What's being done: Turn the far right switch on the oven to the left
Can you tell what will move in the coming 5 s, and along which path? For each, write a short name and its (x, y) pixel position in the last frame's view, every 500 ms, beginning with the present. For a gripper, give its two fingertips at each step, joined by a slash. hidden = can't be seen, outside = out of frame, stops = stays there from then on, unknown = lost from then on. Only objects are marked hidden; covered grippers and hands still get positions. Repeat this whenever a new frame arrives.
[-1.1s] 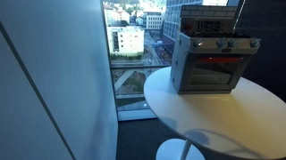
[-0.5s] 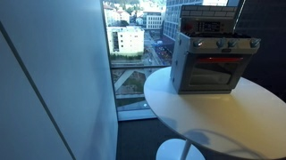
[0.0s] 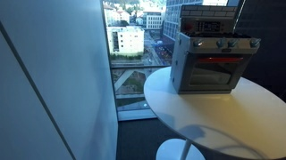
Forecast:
gripper: outside outside outside outside outside outside outside outside/(275, 23) outside/(266, 28) (277, 41)/(258, 33) (268, 43)/(251, 35)

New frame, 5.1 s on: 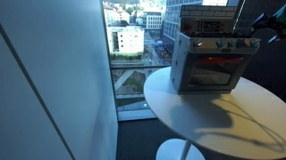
gripper: (267, 43)/(250, 35) (263, 43)/(248, 37) (259, 43)/(250, 39) (257, 42)/(254, 41) (257, 42)/(254, 41) (258, 42)/(255, 41) (259, 41)/(256, 40) (266, 37)/(261, 37) outside/(270, 31) outside outside

